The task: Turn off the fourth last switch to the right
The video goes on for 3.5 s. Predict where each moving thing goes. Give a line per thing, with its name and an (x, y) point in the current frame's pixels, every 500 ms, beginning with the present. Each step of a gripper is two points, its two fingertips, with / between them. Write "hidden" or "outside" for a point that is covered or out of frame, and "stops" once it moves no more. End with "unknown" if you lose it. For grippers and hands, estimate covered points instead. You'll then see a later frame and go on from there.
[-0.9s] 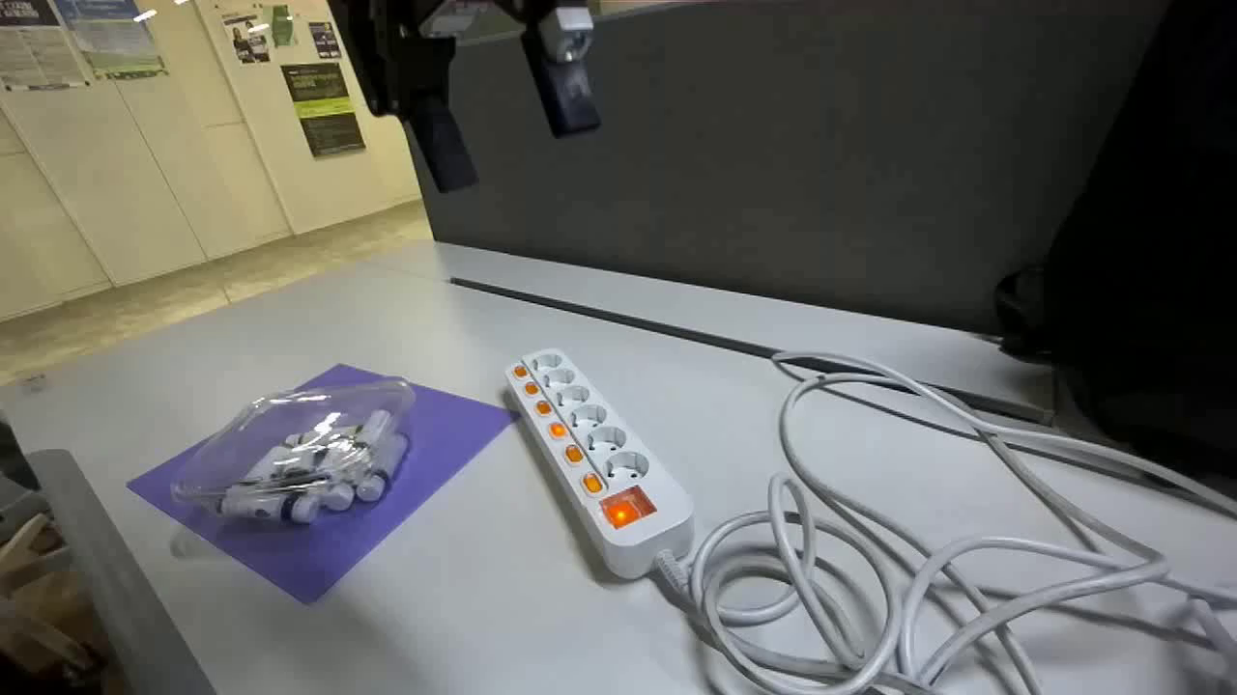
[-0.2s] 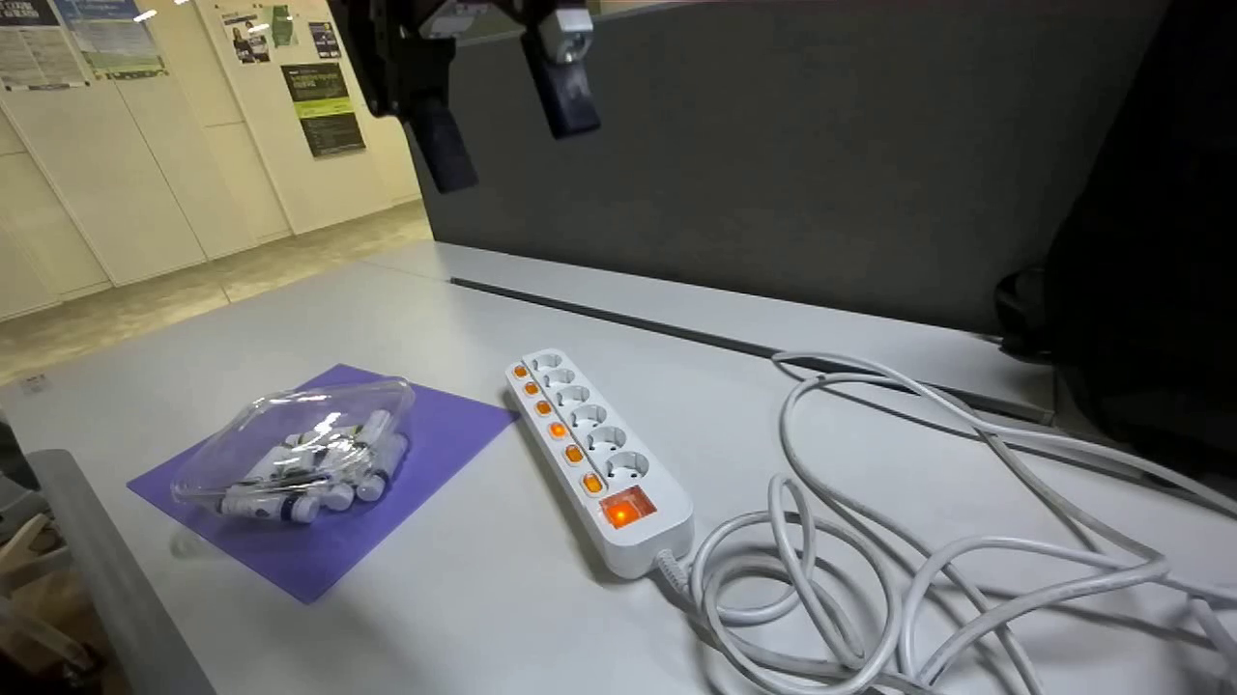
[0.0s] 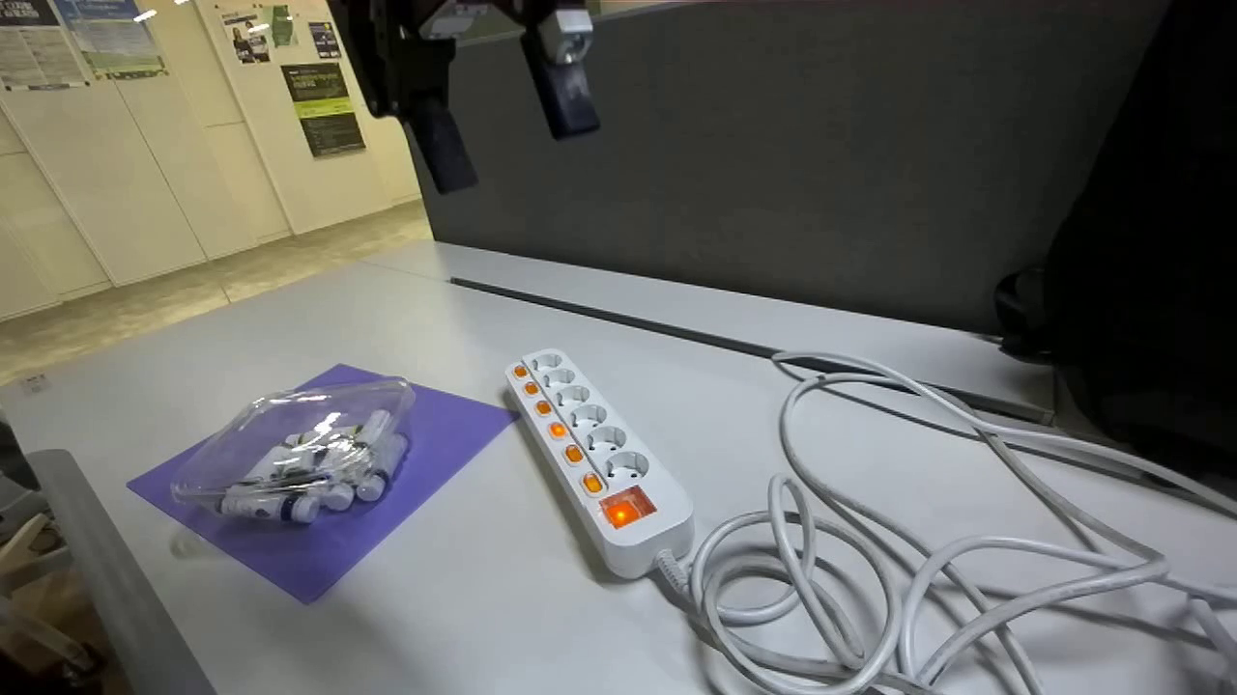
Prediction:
black robot gripper: (460, 187)/(572, 135) (477, 246)/(569, 225) (493, 322)/(557, 332) (528, 376)/(550, 391) (537, 402)/(545, 404) (534, 430)/(542, 432) (540, 428)/(547, 430) (545, 427)/(551, 429)

